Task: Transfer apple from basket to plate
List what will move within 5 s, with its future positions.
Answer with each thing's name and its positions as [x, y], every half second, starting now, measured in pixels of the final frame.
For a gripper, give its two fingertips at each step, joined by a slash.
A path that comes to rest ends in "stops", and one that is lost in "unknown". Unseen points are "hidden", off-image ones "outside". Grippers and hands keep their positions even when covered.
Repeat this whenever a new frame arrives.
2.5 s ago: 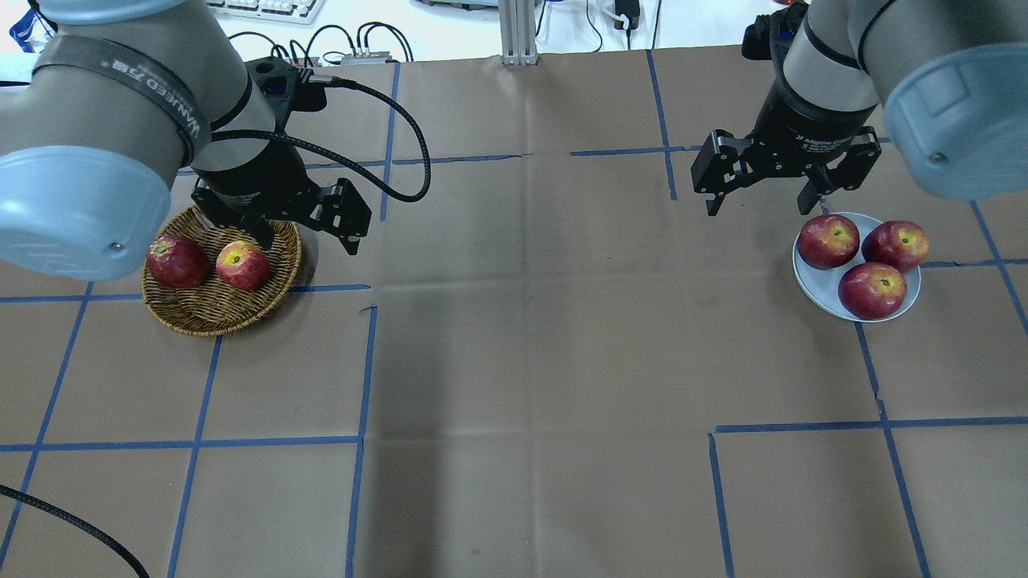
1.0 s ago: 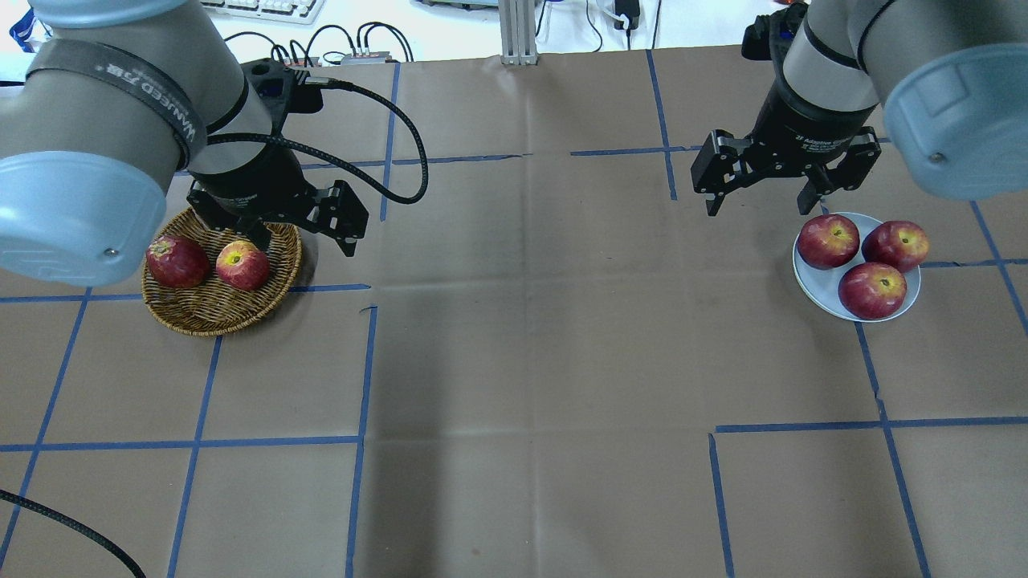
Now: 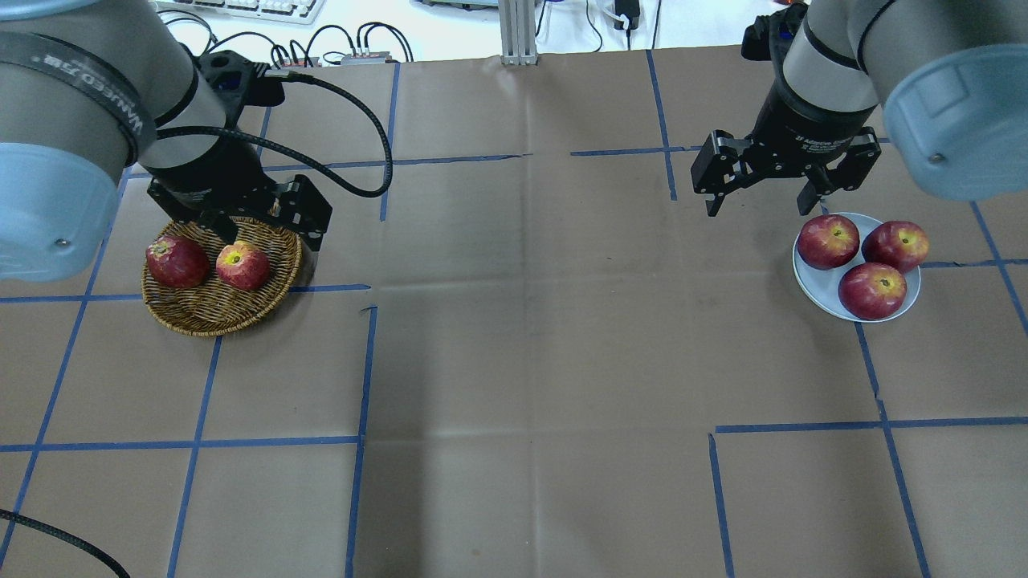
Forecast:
red-yellow apple: [243, 265] [243, 265] [243, 265] [243, 265] [243, 265] [253, 263] [281, 258] [310, 254] [367, 252] [475, 257] [514, 261]
robot's left gripper: [217, 239]/[288, 246] [212, 245]/[271, 260] [216, 244]/[268, 263] [213, 243]/[261, 264] [218, 248]/[264, 268] [226, 253]/[267, 272] [232, 256]/[260, 268] [250, 248]/[282, 255] [361, 248]/[395, 250] [469, 256]/[502, 257] [519, 257]/[551, 259]

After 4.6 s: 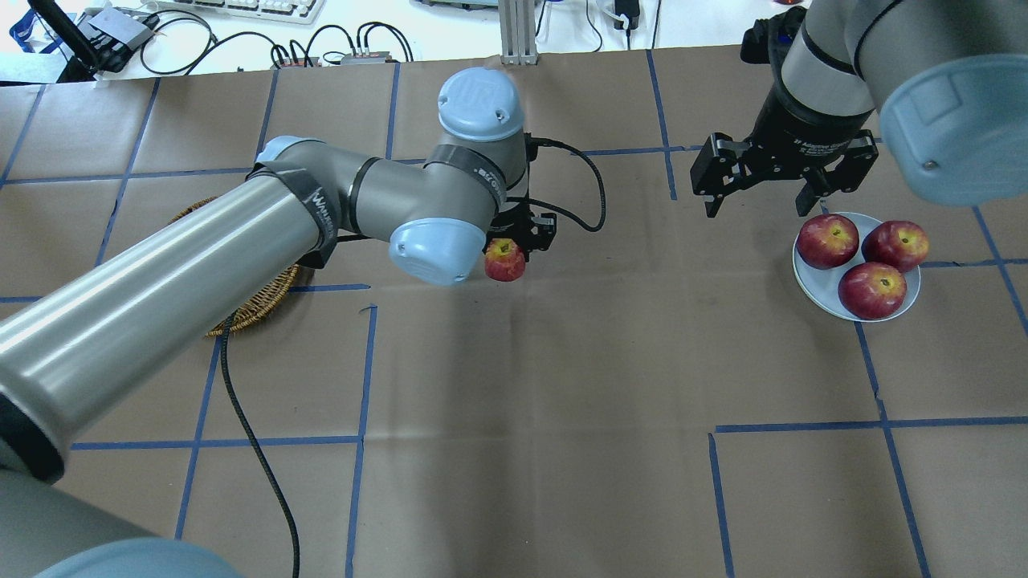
red-yellow apple: [504, 258] [517, 262] [531, 266] stops
robot's left gripper: [490, 254]/[523, 255] [521, 259]/[553, 261] [522, 264]/[553, 267] [518, 264]/[556, 267] [501, 245]/[558, 250] [408, 196]/[477, 201] [310, 192]/[389, 200] [283, 193]/[362, 200] stops
robot's right gripper: [713, 210]/[796, 211] [713, 210]/[795, 211] [713, 209]/[796, 210] [713, 209]/[796, 210] [713, 206]/[795, 207] [698, 186]/[777, 187] [626, 182]/[699, 185] [540, 206]/[604, 212] [506, 238]/[564, 243] [512, 272]/[568, 275] [512, 277]/[566, 280]

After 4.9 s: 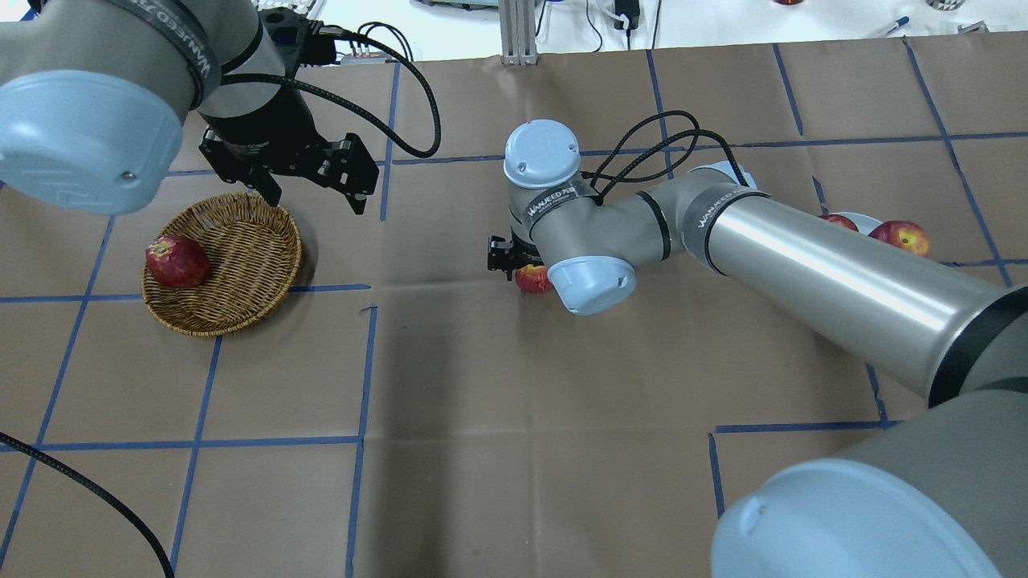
red-yellow apple: [537, 268] [537, 262] [634, 220] [742, 173] [861, 176] [892, 190] [893, 208] [888, 226] [885, 238] stops
robot's right gripper: [511, 277]/[567, 280] [520, 272]/[553, 274] [531, 234]/[563, 236] [681, 177]/[718, 177] [838, 191]/[875, 189] [877, 217]/[913, 214] [869, 244]/[903, 241] [872, 250]/[908, 247] [866, 238]/[930, 233] [874, 199]/[944, 194] [817, 173]/[897, 172]

